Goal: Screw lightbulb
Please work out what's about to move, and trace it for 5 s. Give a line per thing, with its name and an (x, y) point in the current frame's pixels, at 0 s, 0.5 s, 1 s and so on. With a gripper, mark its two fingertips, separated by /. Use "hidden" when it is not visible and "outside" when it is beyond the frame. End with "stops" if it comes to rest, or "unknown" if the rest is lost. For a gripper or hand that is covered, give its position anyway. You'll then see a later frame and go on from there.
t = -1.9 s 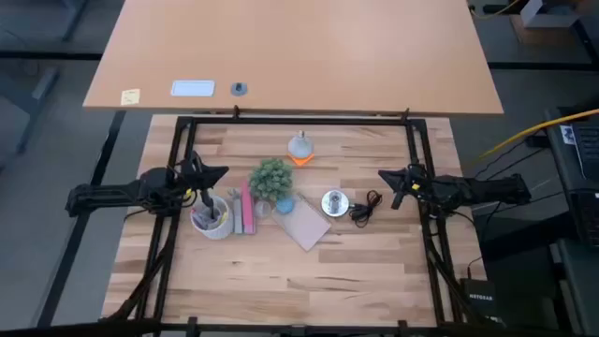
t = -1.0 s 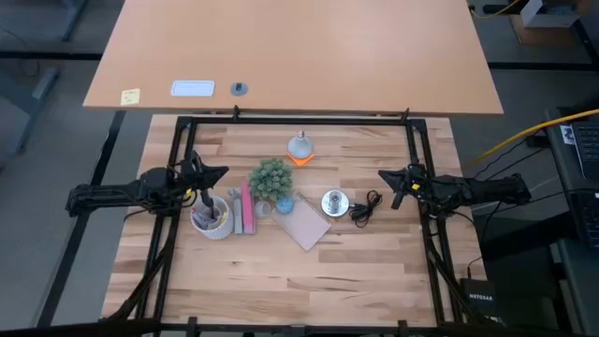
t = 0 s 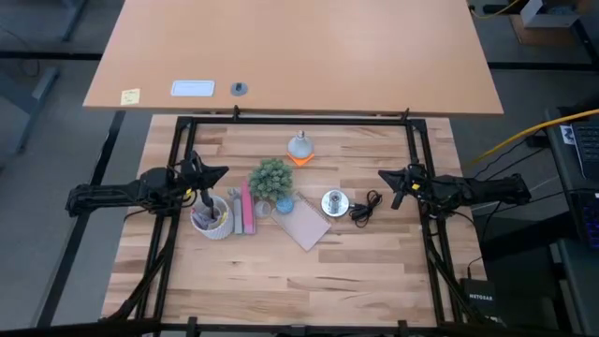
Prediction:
white light bulb: (299, 146) (299, 146) (299, 146) (299, 146) (299, 146) (299, 146) (299, 146) (300, 146) (301, 145) (296, 139) (286, 135)
robot's left gripper: (228, 169)/(228, 169) (228, 169)/(228, 169) (222, 161)/(222, 161) (231, 156)/(231, 156) (277, 141)/(277, 141) (299, 118)/(299, 118) (299, 118)/(299, 118) (297, 127)/(297, 127) (307, 147)/(307, 147) (314, 161)/(314, 161) (302, 110)/(302, 110)

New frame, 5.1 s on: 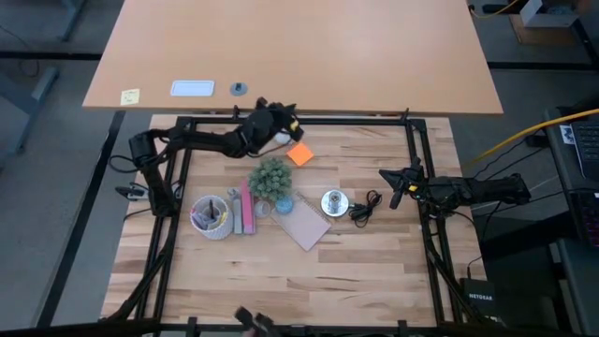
white light bulb: (284, 134) (285, 133) (286, 134) (288, 137) (284, 142) (283, 139) (286, 140) (291, 140) (303, 138) (309, 137) (315, 144)
robot's left gripper: (295, 105)/(295, 105) (282, 108)/(282, 108) (291, 121)/(291, 121) (300, 154)/(300, 154) (305, 131)/(306, 133) (286, 137)/(292, 140) (279, 150)/(285, 154) (286, 155)/(291, 158) (293, 154)/(298, 157) (298, 150)/(303, 154) (306, 145)/(311, 149)

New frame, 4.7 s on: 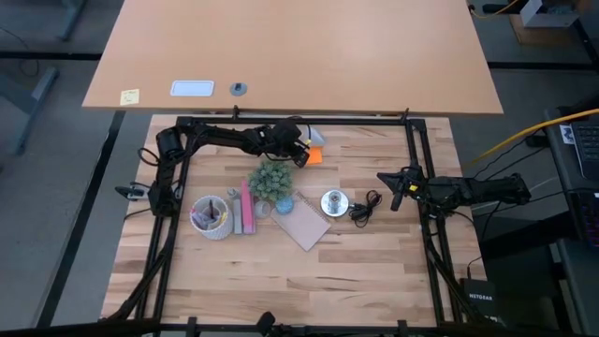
white light bulb: (312, 137) (317, 148) (315, 160) (313, 167) (314, 168) (329, 165) (347, 181) (355, 188) (353, 188) stops
robot's left gripper: (300, 148)/(305, 152) (309, 151)/(314, 156) (303, 172)/(306, 178) (299, 177)/(302, 184) (301, 174)/(303, 180) (314, 170)/(317, 177) (335, 185)/(337, 192) (341, 194)/(342, 202) stops
robot's right gripper: (378, 175)/(378, 175) (378, 175)/(378, 175) (378, 175)/(378, 175) (378, 175)/(378, 175) (378, 175)/(378, 175) (378, 176)/(378, 176) (376, 180)/(376, 180) (367, 185)/(367, 185) (363, 186)/(363, 186) (360, 187)/(360, 187) (354, 188)/(355, 188)

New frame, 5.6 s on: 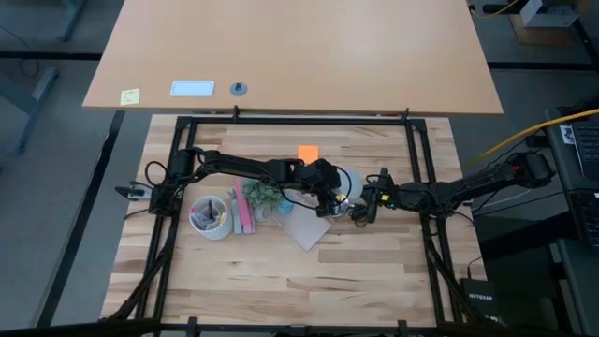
white light bulb: (347, 184) (344, 182) (335, 169) (302, 146) (306, 156) (319, 174) (329, 186) (330, 194) (330, 193) (328, 182) (326, 170)
small green potted plant: (264, 187) (264, 187) (264, 187) (264, 187) (264, 187) (265, 186) (265, 186) (265, 186) (265, 185) (264, 177) (262, 170)
robot's left gripper: (337, 188)/(338, 196) (333, 185)/(335, 193) (322, 173)/(324, 181) (295, 154)/(298, 162) (294, 172)/(297, 180) (328, 185)/(329, 192) (335, 192)/(335, 199) (335, 208)/(335, 215) (333, 203)/(334, 211) (332, 190)/(334, 197) (332, 178)/(333, 185)
robot's right gripper: (351, 188)/(351, 188) (352, 185)/(352, 185) (352, 185)/(352, 185) (352, 187)/(352, 187) (351, 187)/(351, 187) (351, 185)/(351, 185) (354, 174)/(354, 174) stops

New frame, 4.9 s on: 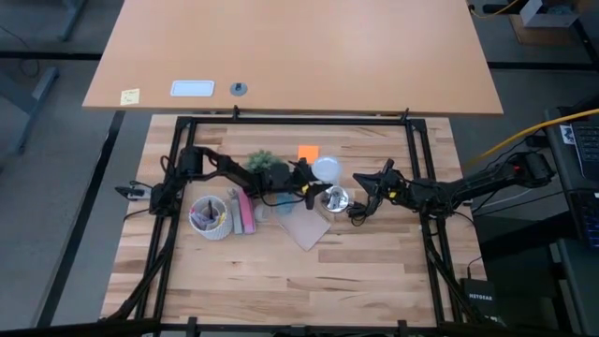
white light bulb: (327, 172) (330, 181) (335, 182) stops
robot's left gripper: (331, 179)/(333, 185) (335, 191)/(335, 198) (346, 190)/(346, 198) (342, 186)/(344, 193) (341, 188)/(342, 196) stops
robot's right gripper: (354, 175)/(354, 175) (354, 174)/(354, 174) (354, 174)/(354, 174) (354, 174)/(354, 174) (353, 175)/(353, 175) (343, 178)/(343, 178) (334, 180)/(334, 180) stops

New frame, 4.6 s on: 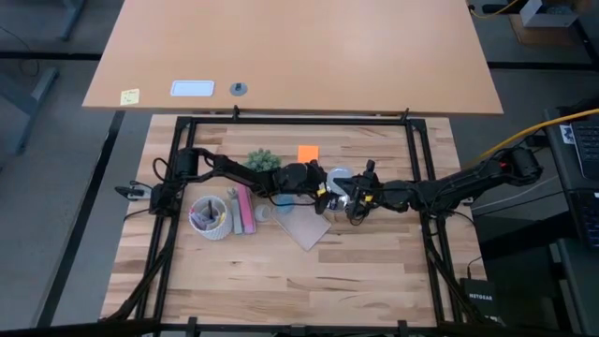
robot's left gripper: (340, 181)/(343, 195) (339, 186)/(341, 199) (328, 185)/(330, 199) (321, 186)/(324, 200) (320, 202)/(320, 212) (329, 202)/(329, 202) (329, 191)/(329, 191) (327, 185)/(327, 185) (325, 188)/(325, 188) (329, 175)/(329, 175) (330, 194)/(330, 194)

